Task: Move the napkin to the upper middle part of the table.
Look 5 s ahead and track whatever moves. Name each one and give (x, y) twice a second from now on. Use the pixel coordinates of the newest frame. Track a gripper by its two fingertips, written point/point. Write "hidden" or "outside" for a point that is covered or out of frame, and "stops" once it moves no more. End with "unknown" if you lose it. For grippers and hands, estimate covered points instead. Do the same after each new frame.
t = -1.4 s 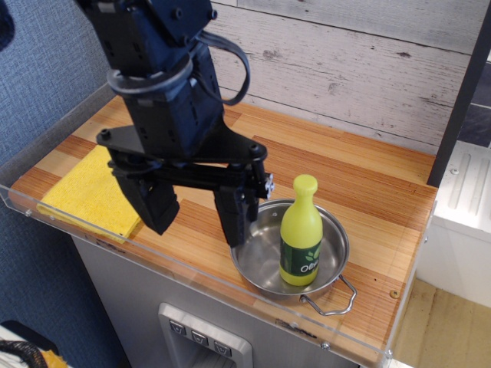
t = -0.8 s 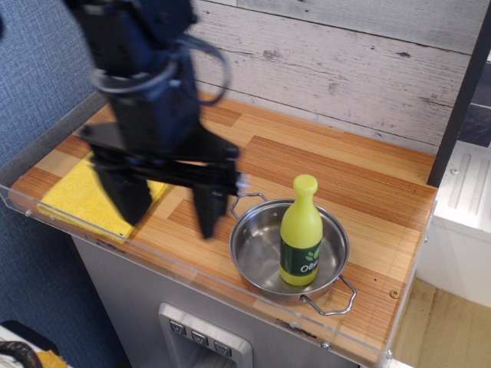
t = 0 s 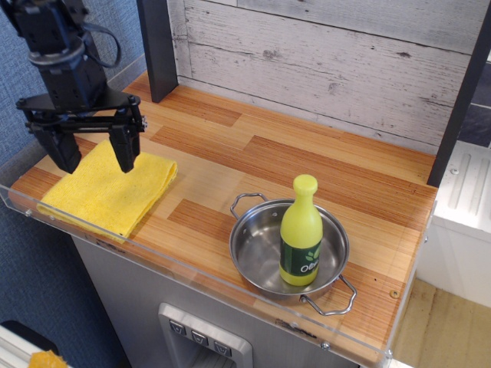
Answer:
yellow folded napkin: (110, 189) (110, 189) (116, 187) (166, 174) (216, 162) (251, 149) (262, 144) (257, 145) stops
black robot gripper: (71, 173)/(127, 172) (96, 188)/(114, 188) (114, 197)/(121, 197) (163, 184)/(170, 185) (212, 171)/(219, 172) (248, 159)/(255, 160) (259, 153)/(266, 154) (252, 151)/(278, 152) (247, 123)/(288, 122) (216, 107)/(266, 107) (134, 81)/(190, 81)

